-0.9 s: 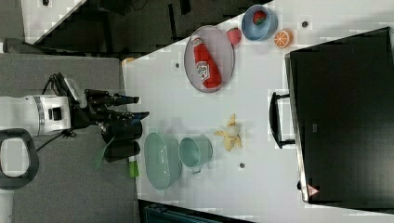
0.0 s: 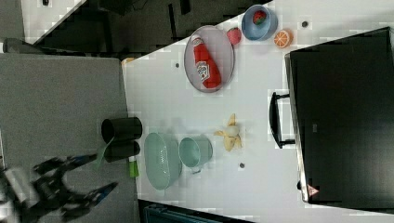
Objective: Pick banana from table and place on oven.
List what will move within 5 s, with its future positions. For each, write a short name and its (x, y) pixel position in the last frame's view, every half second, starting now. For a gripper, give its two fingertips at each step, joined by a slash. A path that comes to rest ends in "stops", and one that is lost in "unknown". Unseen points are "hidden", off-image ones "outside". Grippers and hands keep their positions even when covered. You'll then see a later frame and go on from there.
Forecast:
plush peeled banana: (231, 134) (231, 134) (231, 134) (230, 134) (229, 131) (228, 129) (187, 134) (141, 139) (160, 137) (248, 127) (304, 123)
black two-finger gripper: (97, 156)/(118, 184) (161, 140)/(178, 163) (210, 124)/(224, 143) (213, 115)/(228, 131) (218, 125)/(230, 136) (223, 135)/(232, 141) (185, 142)/(195, 148) (141, 149)/(153, 156) (159, 149)/(172, 156) (244, 140)/(257, 148) (298, 140)/(310, 146)

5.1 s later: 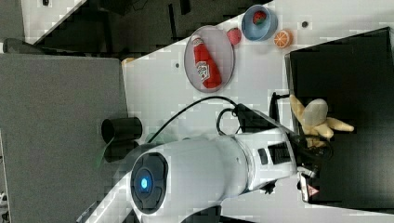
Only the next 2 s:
plush peeled banana: (316, 122) (315, 116) (317, 111) (319, 106) (321, 103)
black two-finger gripper: (310, 140)/(322, 145) (287, 135)/(301, 144) (225, 130)/(241, 145) (164, 126)/(180, 147) (122, 123)/(139, 148)

